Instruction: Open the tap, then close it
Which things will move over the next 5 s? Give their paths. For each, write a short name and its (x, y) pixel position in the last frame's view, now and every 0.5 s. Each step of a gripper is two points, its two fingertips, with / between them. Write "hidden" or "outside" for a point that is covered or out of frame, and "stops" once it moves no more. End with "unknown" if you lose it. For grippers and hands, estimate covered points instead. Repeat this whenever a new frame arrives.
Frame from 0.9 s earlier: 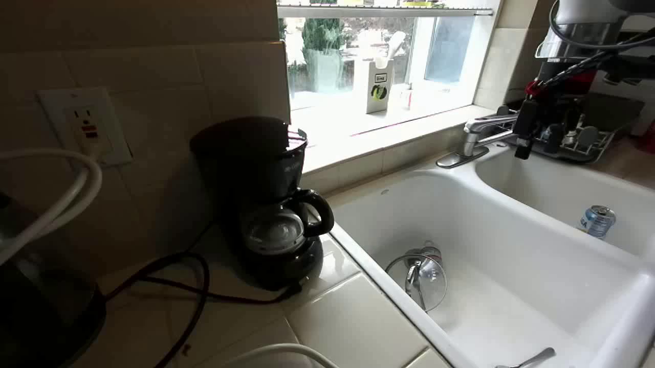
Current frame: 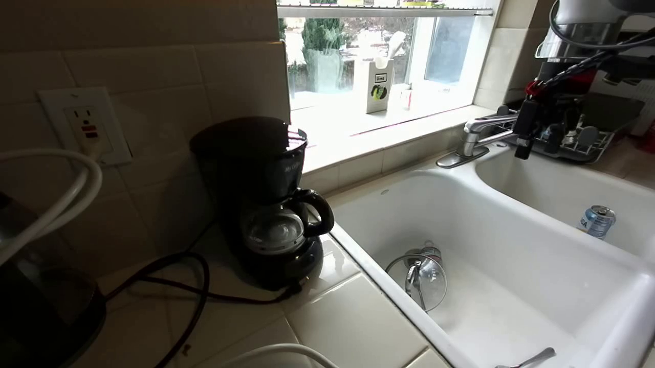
gripper: (549, 153)/(522, 159) (551, 137)/(517, 136) (540, 125)/(504, 118) (530, 124)/(498, 112) (526, 125)/(503, 113) (526, 125)/(508, 116) (522, 118)/(511, 111) (520, 114)/(510, 108) (515, 107)/(507, 102) stops

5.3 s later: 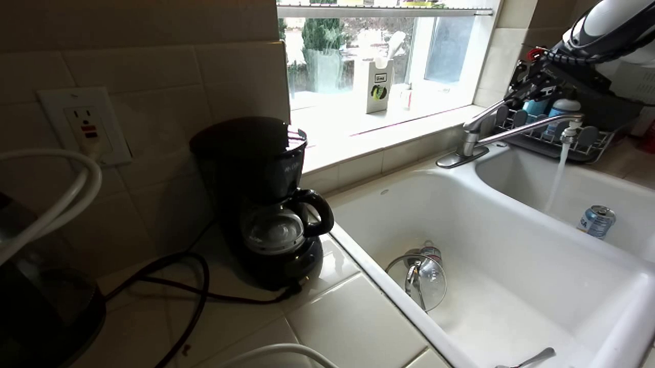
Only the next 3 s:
gripper: (513, 105)/(505, 100) (519, 112)/(511, 107) (524, 120)/(516, 114) (526, 124)/(518, 118) (527, 125)/(519, 118) (542, 142)/(515, 129) (556, 144)/(520, 137)

